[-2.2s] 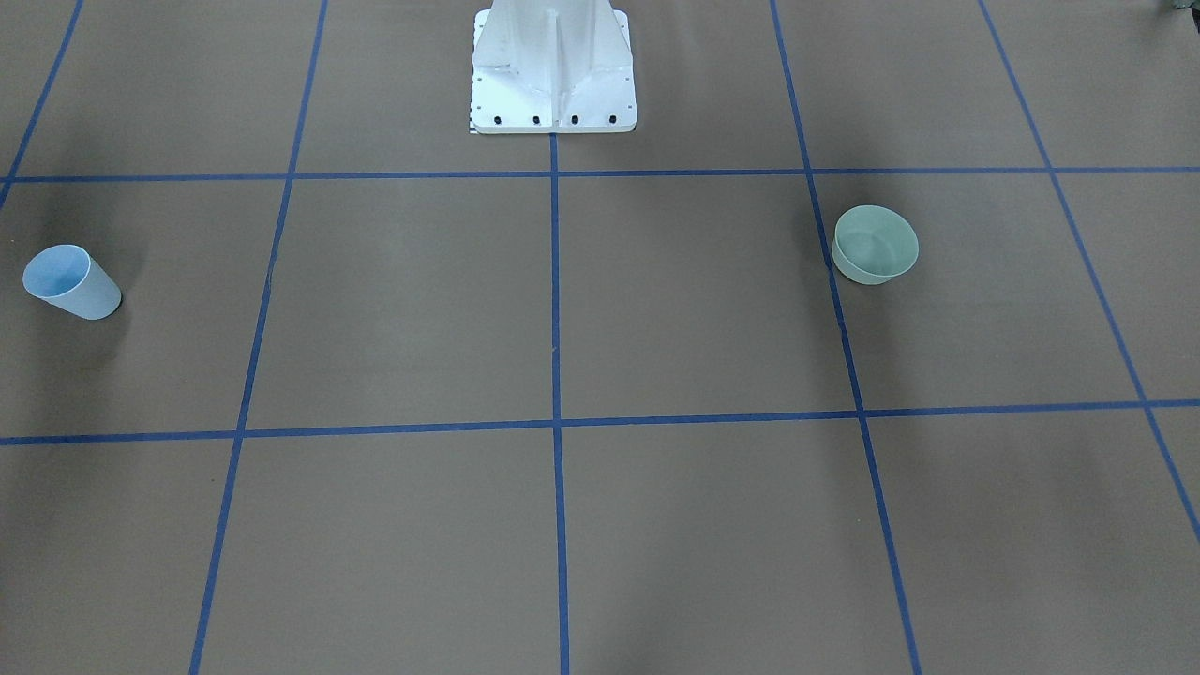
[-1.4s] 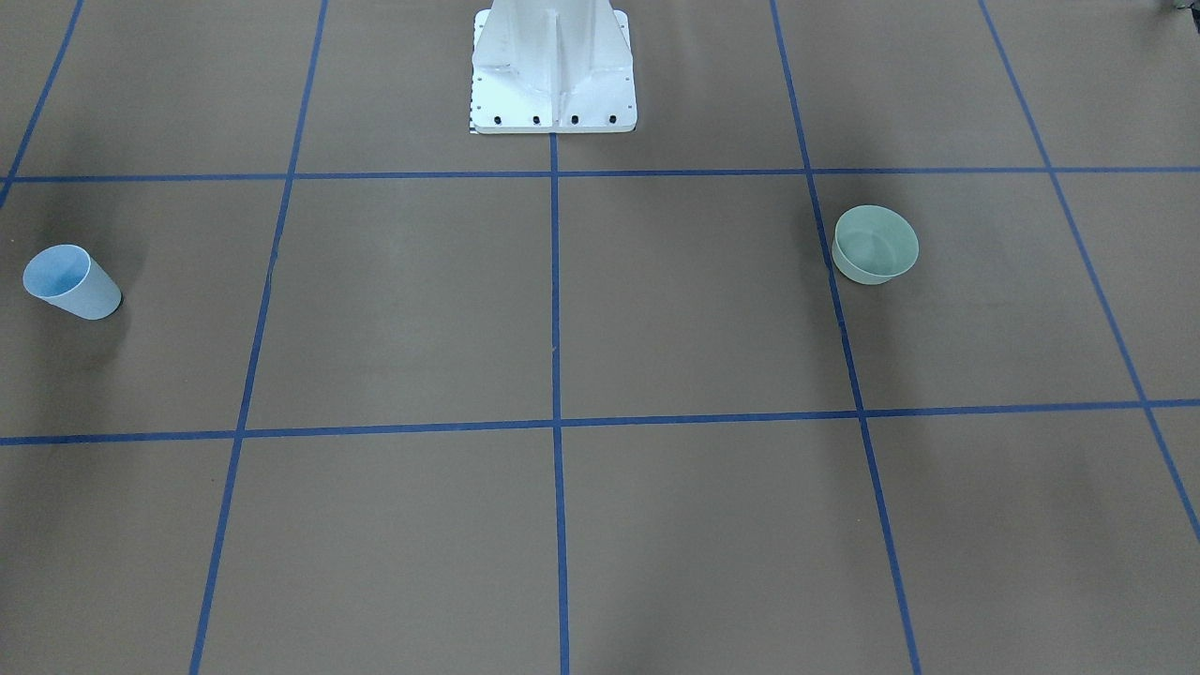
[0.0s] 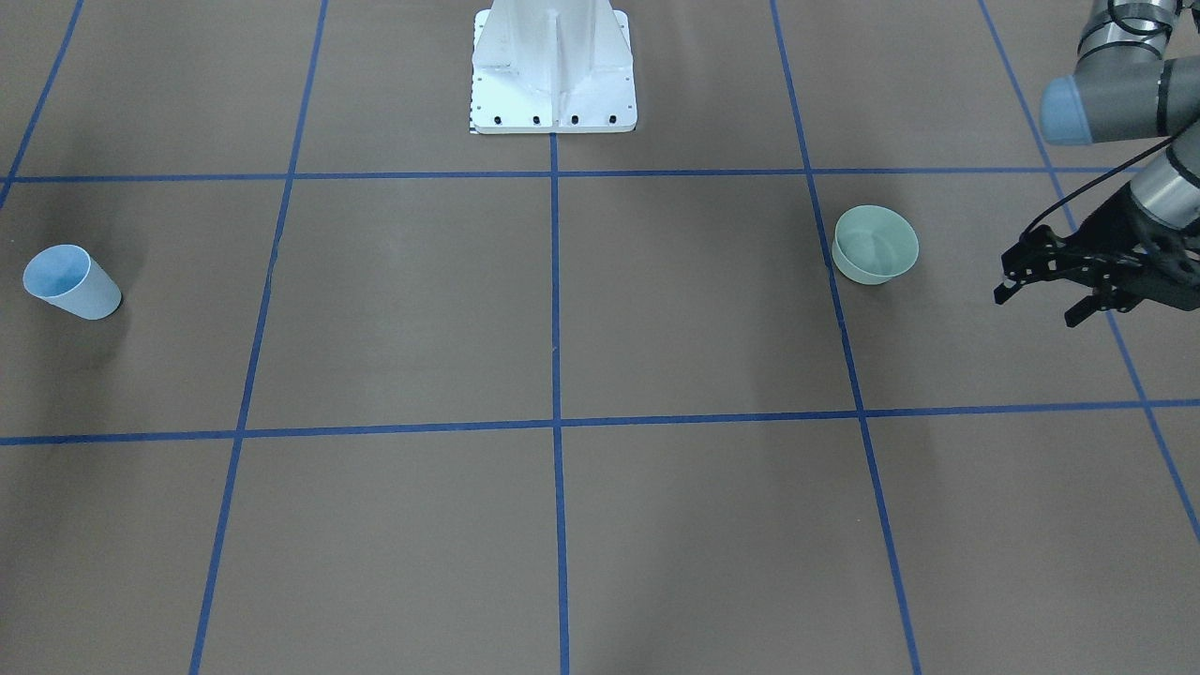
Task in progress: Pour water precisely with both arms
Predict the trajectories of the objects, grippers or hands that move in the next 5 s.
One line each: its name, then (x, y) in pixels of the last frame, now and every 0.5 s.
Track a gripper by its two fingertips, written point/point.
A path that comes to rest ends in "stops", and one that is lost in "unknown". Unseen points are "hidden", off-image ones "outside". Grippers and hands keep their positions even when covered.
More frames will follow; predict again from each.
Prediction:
pale green bowl: (876, 244) (876, 244) (870, 243) (854, 239) (838, 235) (802, 243) (709, 282) (607, 320) (573, 338) (556, 351) (549, 356)
robot's left gripper: (1068, 323)/(1002, 300) (991, 286)/(928, 267) (956, 265)/(898, 247) (922, 259)/(903, 252) (896, 242)/(894, 242) (848, 249)/(847, 248) (753, 293)/(752, 292) (653, 325)/(652, 324) (596, 354)/(594, 354) (597, 358)/(585, 355) (636, 348)/(569, 336)

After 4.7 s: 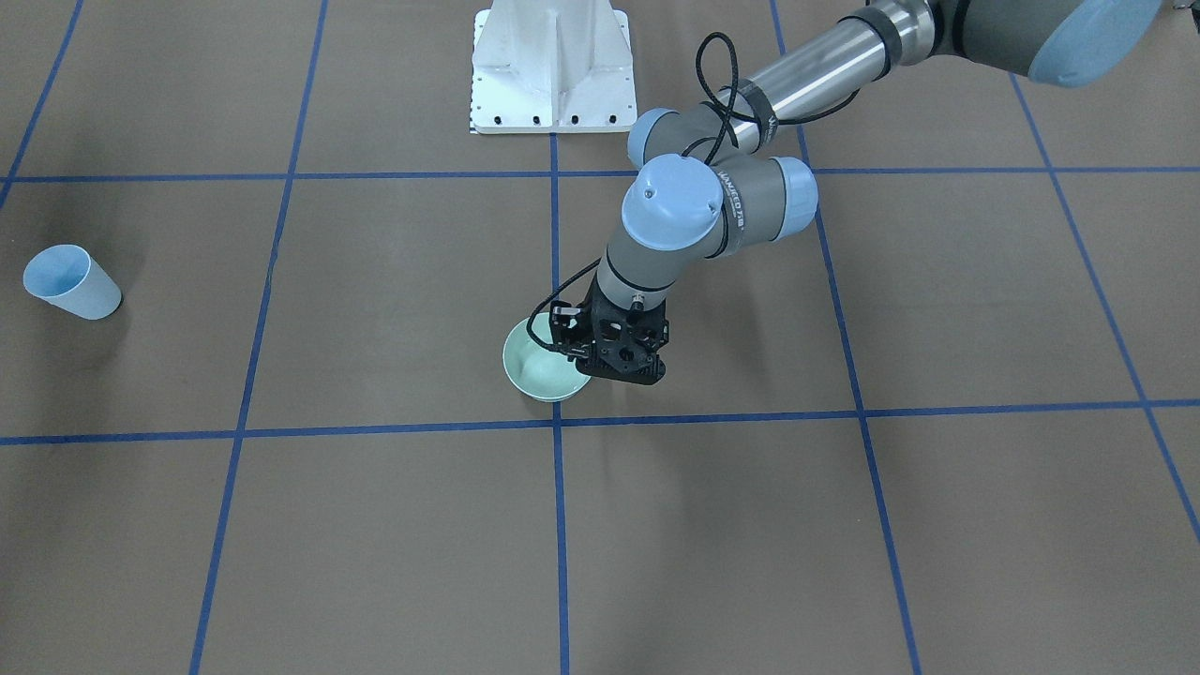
robot's left gripper: (609, 359)/(572, 352) (682, 331)/(607, 318) (923, 352)/(838, 331) (1171, 351)/(1079, 327) outside/(1179, 303) outside/(1186, 300) outside/(1183, 299) stops
robot's right gripper: outside outside outside (3, 233)/outside (119, 206)/(45, 185) (155, 222)/(89, 188) (137, 226)/(81, 183) (148, 262)/(101, 218) (127, 280)/(87, 235) (98, 291)/(64, 242) (80, 309)/(51, 259)

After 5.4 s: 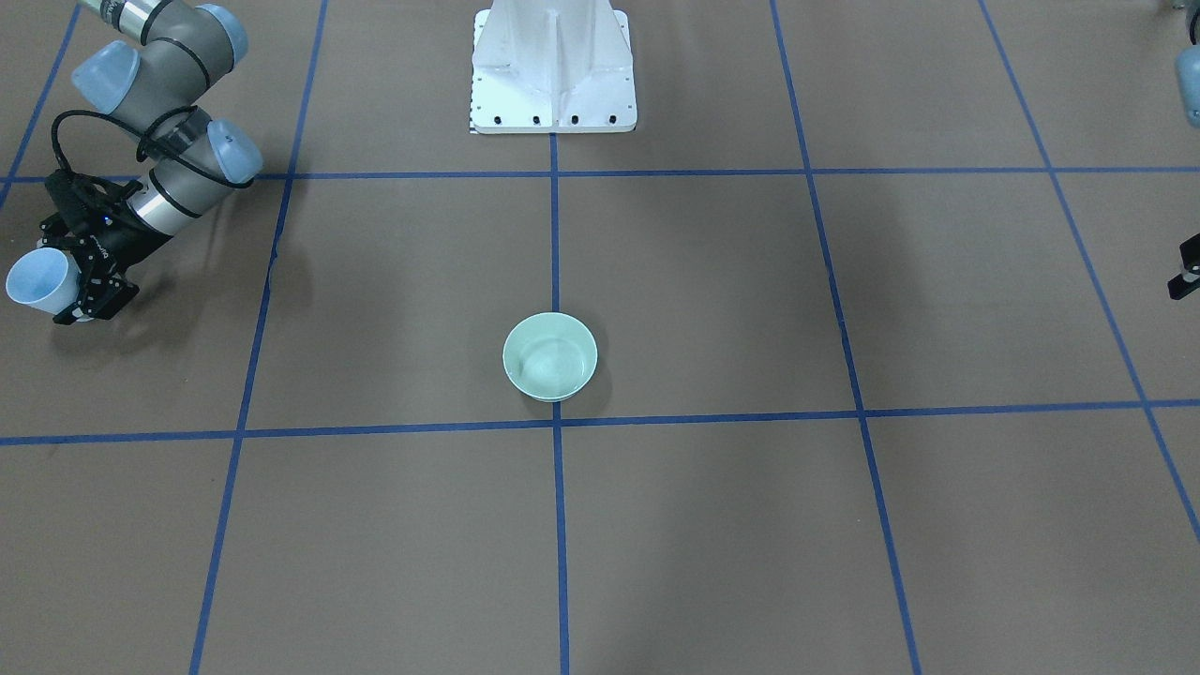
light blue cup: (52, 285) (38, 294) (23, 303) (8, 313) (26, 351) (60, 385) (135, 400) (211, 412) (289, 369) (356, 339) (402, 329)
robot's left gripper: outside/(1175, 295) outside/(1175, 294) outside/(1174, 290) outside/(1170, 285) outside/(1170, 278) outside/(1172, 278) outside/(1171, 278) outside/(1171, 278) outside/(1172, 278) outside/(1162, 273) outside/(1155, 269)
robot's right gripper: (59, 319)/(32, 267) (43, 320)/(20, 274) (13, 329)/outside (10, 359)/outside (33, 398)/outside (101, 439)/(42, 416) (175, 450)/(102, 448) (250, 428)/(181, 449) (329, 369)/(276, 405) (395, 332)/(356, 375) (446, 314)/(414, 358)

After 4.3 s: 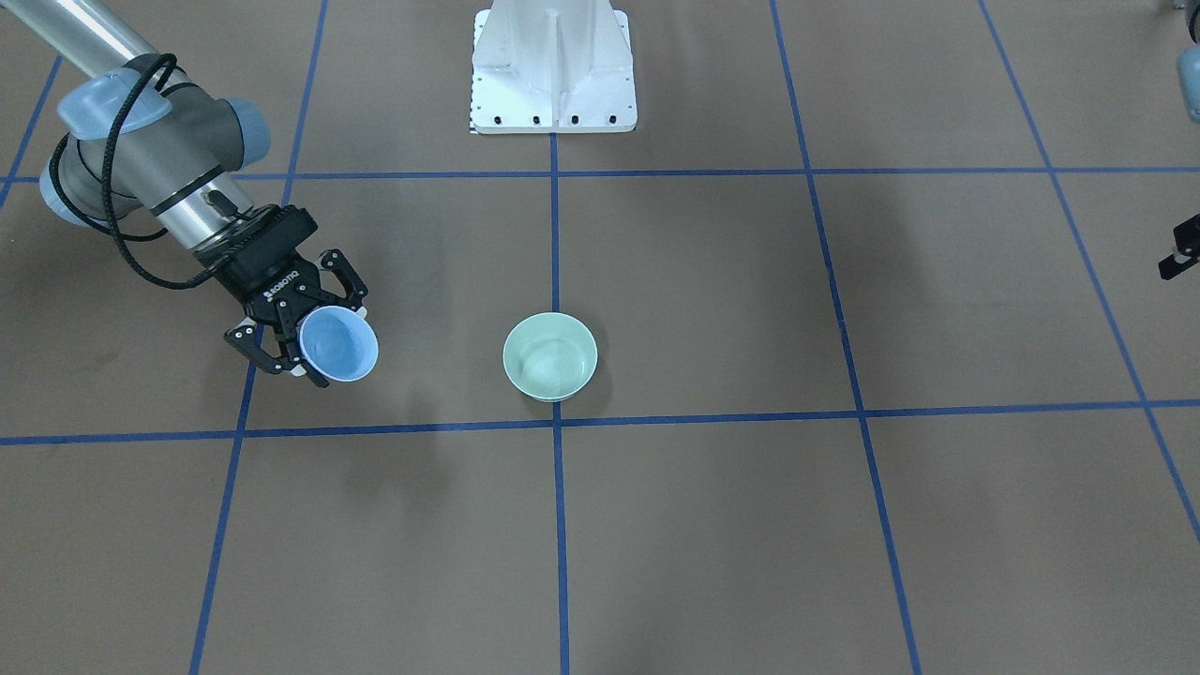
light blue cup: (337, 343) (384, 333) (431, 322) (477, 312) (490, 311) (498, 310) (503, 308) (508, 307) (512, 310) (515, 318) (500, 326)
robot's left gripper: outside/(1165, 275) outside/(1157, 270) outside/(1155, 269) stops
robot's right gripper: (371, 345)/(328, 386) (426, 319)/(392, 363) (472, 309)/(441, 352) (501, 305)/(472, 346) (512, 305)/(484, 346) (518, 302)/(489, 342) (521, 300)/(493, 340) (523, 298)/(495, 338) (532, 301)/(502, 340) (545, 312)/(506, 349) (542, 328)/(490, 359)

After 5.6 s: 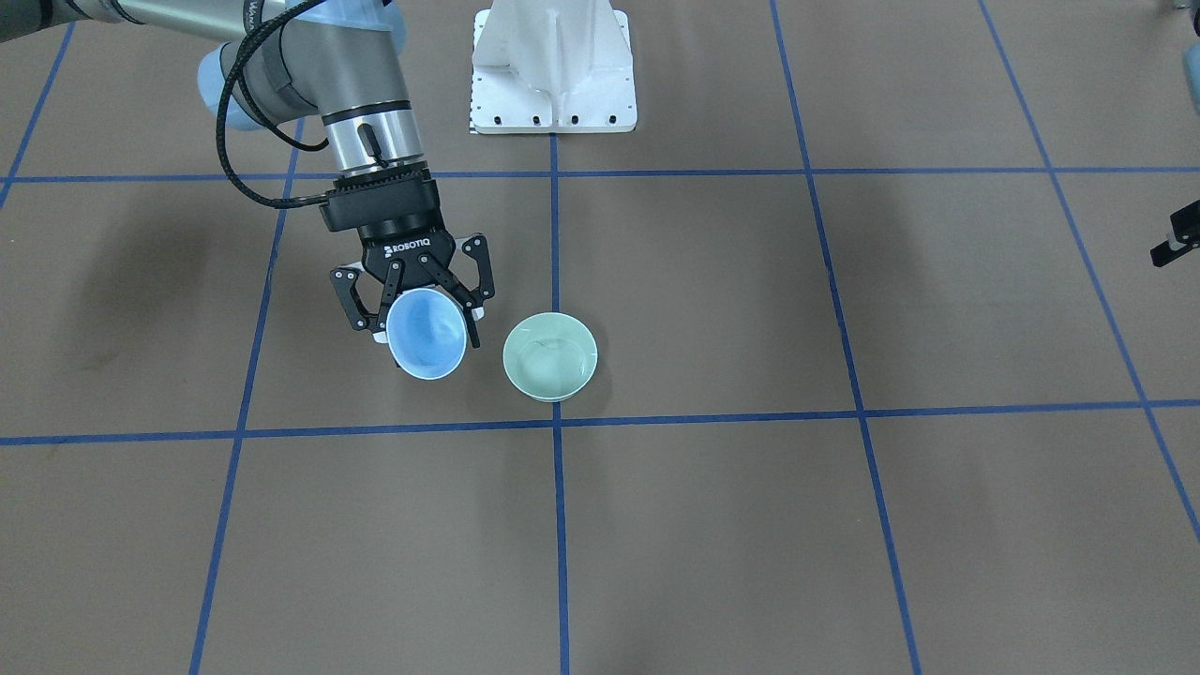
light blue cup: (428, 334) (321, 338) (215, 342) (109, 347) (78, 352) (79, 354) (87, 356) (92, 355) stops
robot's right gripper: (473, 351)/(407, 368) (377, 386)/(310, 387) (238, 403)/(179, 390) (131, 386)/(78, 366) (96, 387)/(46, 364) (91, 390)/(42, 367) (111, 386)/(47, 358) (123, 379)/(59, 353) (141, 364)/(77, 341) (145, 341)/(82, 321) (141, 310)/(76, 293)

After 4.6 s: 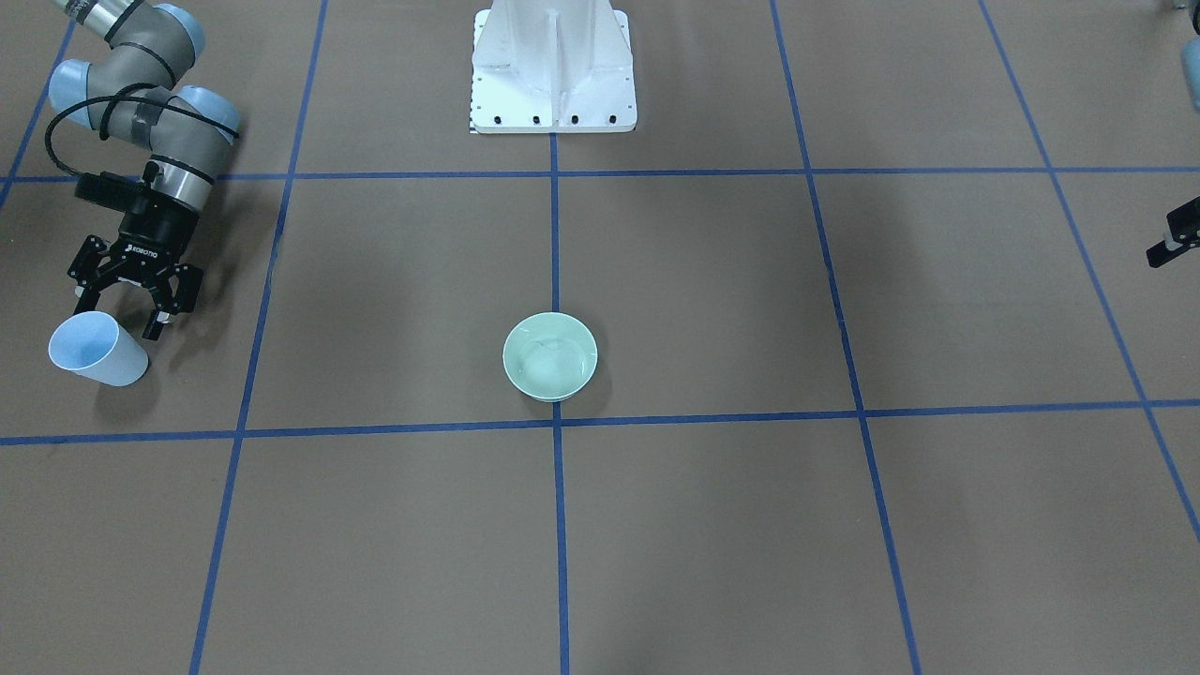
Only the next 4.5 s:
robot's left gripper: outside/(1153, 263) outside/(1153, 263) outside/(1153, 263) outside/(1153, 276) (1163, 318)/(1085, 302) (999, 323)/(917, 309) (777, 317)/(698, 302) (675, 326)/(602, 321) (645, 360)/(579, 367) (626, 355)/(567, 361)
robot's right gripper: (146, 338)/(83, 318) (141, 306)/(75, 289) (161, 283)/(94, 268) (165, 281)/(92, 264) (110, 291)/(28, 279) outside outside outside stops

